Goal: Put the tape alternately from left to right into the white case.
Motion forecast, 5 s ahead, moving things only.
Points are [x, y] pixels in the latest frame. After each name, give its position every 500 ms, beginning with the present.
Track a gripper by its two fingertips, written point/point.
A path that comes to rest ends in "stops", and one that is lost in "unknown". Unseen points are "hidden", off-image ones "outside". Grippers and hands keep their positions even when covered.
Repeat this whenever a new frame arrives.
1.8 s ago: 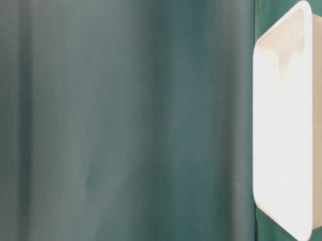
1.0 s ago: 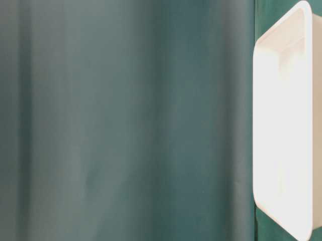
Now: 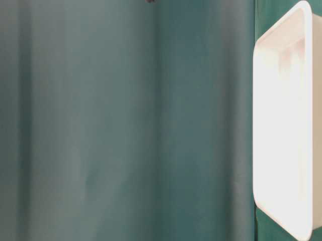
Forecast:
right gripper: outside outside [245, 18]/[230, 35] [278, 39]/[258, 53] [310, 52]/[286, 64] [312, 52]/[287, 65] [317, 63]/[301, 75] [321, 74]/[314, 85] [321, 85]/[321, 94] [321, 90]/[321, 98] [321, 98]/[321, 103]

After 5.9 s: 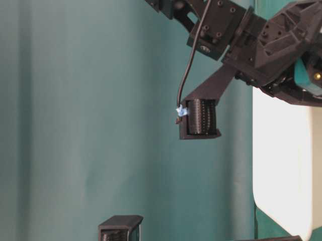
black tape roll: hidden hidden [286, 107] [255, 90] [242, 76] [257, 70] [267, 69] [278, 71] [283, 72] stops
right gripper: [321, 111]/[321, 111] [317, 108]/[311, 109] [312, 104]/[299, 107] [272, 92]/[264, 94] [256, 80]/[250, 82] [270, 76]/[265, 77] [275, 75]/[268, 76] [277, 79]/[265, 79] [275, 84]/[259, 82] [273, 82]/[253, 81] [283, 70]/[257, 78]

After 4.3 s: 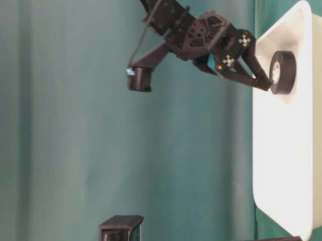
right gripper: [270, 86]/[254, 83] [276, 74]/[253, 78] [295, 64]/[265, 78] [312, 57]/[279, 72] [321, 46]/[292, 62] stops
left gripper: [321, 240]/[300, 240] [321, 240]/[300, 240] [321, 240]/[300, 240] [321, 240]/[300, 240] [321, 240]/[309, 240] outside outside outside outside outside outside

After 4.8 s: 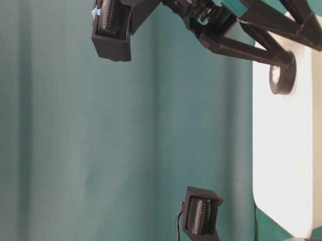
blue tape roll: hidden hidden [298, 237] [266, 213] [256, 187] [256, 176] [265, 173] [275, 170] [285, 167] stops
left gripper: outside outside [315, 240]/[304, 240] [280, 211]/[272, 210] [266, 178]/[260, 179] [266, 166]/[261, 167] [266, 167]/[258, 168] [267, 168]/[255, 169] [267, 169]/[253, 170] [291, 201]/[270, 198] [316, 233]/[287, 227]

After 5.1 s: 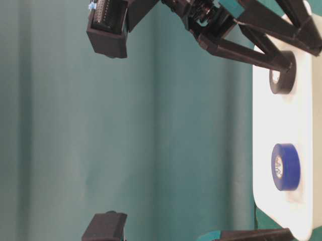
right gripper: [321, 51]/[290, 67] [321, 29]/[300, 41] [321, 8]/[311, 16] [321, 0]/[318, 1] [321, 0]/[314, 0] outside outside outside outside [321, 0]/[321, 1] [321, 0]/[321, 0]

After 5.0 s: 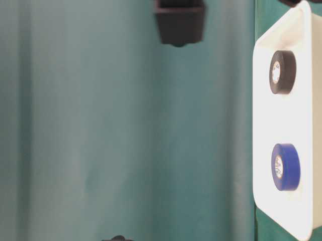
white tape roll: hidden hidden [315, 51] [271, 91] [257, 113] [260, 120] [262, 119] [280, 119] [284, 119] stops
right gripper: [321, 0]/[321, 0] [321, 0]/[320, 0] [318, 42]/[310, 45] [268, 92]/[263, 92] [255, 114]/[250, 112] [258, 120]/[254, 118] [260, 120]/[256, 118] [263, 123]/[253, 117] [262, 124]/[251, 117] [258, 124]/[242, 117] [259, 118]/[237, 114]

